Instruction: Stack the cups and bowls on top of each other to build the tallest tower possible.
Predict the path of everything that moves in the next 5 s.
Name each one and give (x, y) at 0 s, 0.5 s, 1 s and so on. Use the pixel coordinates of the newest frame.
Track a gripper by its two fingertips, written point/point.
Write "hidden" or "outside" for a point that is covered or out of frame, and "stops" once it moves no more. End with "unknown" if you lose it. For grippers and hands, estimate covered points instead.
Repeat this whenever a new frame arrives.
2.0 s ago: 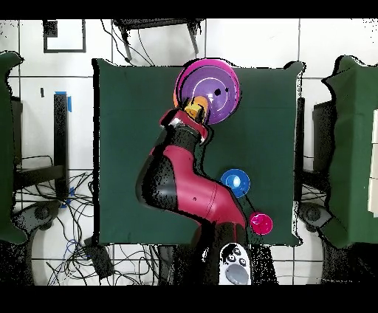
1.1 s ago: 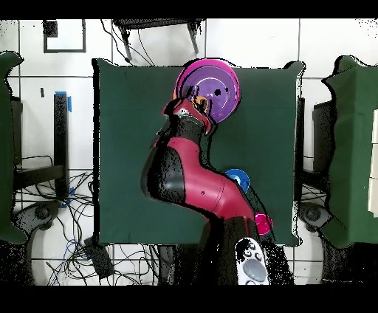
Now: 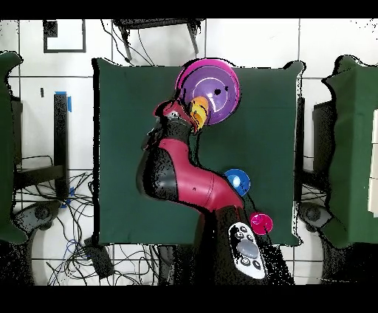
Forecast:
gripper: (183, 90)/(191, 100) (183, 90)/(191, 100) (178, 89)/(187, 99) (177, 95)/(185, 105) (183, 99)/(191, 109) (182, 103)/(191, 113) (180, 108)/(188, 117) (190, 95)/(198, 104) (198, 82)/(207, 93) (189, 80)/(198, 91) (183, 87)/(192, 97)

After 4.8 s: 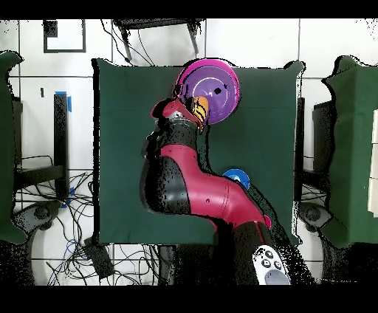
yellow cup: (196, 115) (196, 115) (196, 115) (201, 118) stops
gripper: (183, 86)/(192, 96) (182, 90)/(190, 100) (181, 93)/(189, 102) (182, 97)/(189, 107) (183, 100)/(191, 109) (182, 97)/(190, 106) (184, 91)/(193, 100) (186, 99)/(193, 108) (183, 105)/(191, 114) (184, 105)/(192, 114) (185, 108)/(193, 117)

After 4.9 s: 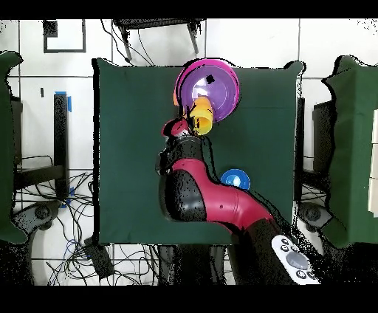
yellow cup: (202, 119) (202, 119) (202, 119) (202, 119) (201, 119) (204, 119) (203, 119) (202, 118) (199, 116) (192, 115) (192, 116)
gripper: (185, 107)/(193, 116) (183, 112)/(191, 120) (182, 115)/(190, 124) (182, 119)/(190, 127) (182, 119)/(189, 127) (186, 114)/(193, 122) (190, 110)/(198, 119) (188, 111)/(196, 119) (191, 105)/(199, 113) (209, 95)/(216, 104) (210, 90)/(217, 99)

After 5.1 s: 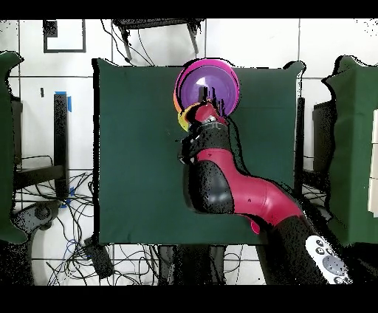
yellow cup: (192, 116) (194, 116) (196, 116) (198, 116) (198, 116) (198, 116) (197, 116) (197, 116) (196, 114) (193, 109) (192, 98)
orange cup: (204, 110) (205, 110) (205, 110) (205, 110) (205, 110) (205, 110) (205, 110) (205, 110) (205, 109) (204, 107) (201, 97)
gripper: (209, 89)/(217, 98) (196, 85)/(204, 94) (183, 91)/(191, 100) (181, 97)/(189, 106) (179, 101)/(187, 110) (181, 104)/(188, 112) (184, 106)/(191, 114) (185, 105)/(192, 114) (186, 102)/(193, 110) (189, 96)/(195, 105) (200, 94)/(200, 94)

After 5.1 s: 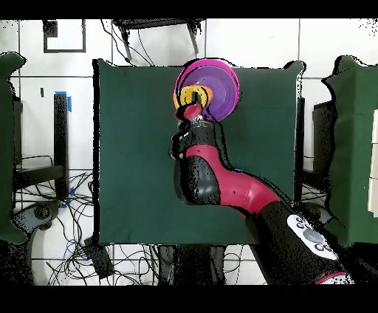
yellow cup: (193, 96) (199, 111) (197, 112) (201, 115) (199, 114) (204, 118) stops
orange cup: (200, 96) (208, 107) (205, 105) (208, 109) (206, 106) (210, 109) (208, 106) stops
gripper: (200, 93)/(200, 93) (201, 89)/(201, 89) (197, 89)/(197, 89) (197, 85)/(202, 92) (195, 89)/(201, 98) (191, 99)/(197, 108) (188, 105)/(195, 114) (185, 112)/(192, 120) (187, 117)/(193, 126) (191, 119)/(197, 128) (190, 119)/(196, 127)

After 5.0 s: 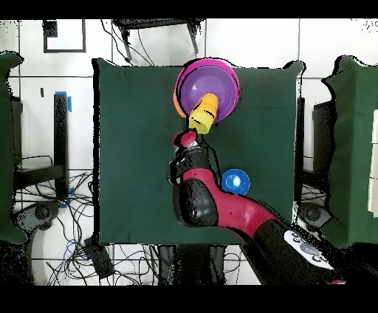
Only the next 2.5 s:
yellow cup: (203, 118) (202, 117) (203, 115) (200, 107) (203, 97) (208, 94)
orange cup: (207, 106) (207, 105) (208, 105) (206, 100) (198, 87) (200, 85)
gripper: (191, 119)/(196, 127) (194, 112)/(199, 120) (199, 103)/(205, 111) (203, 96)/(205, 99) (204, 95)/(204, 95) (208, 92)/(208, 92)

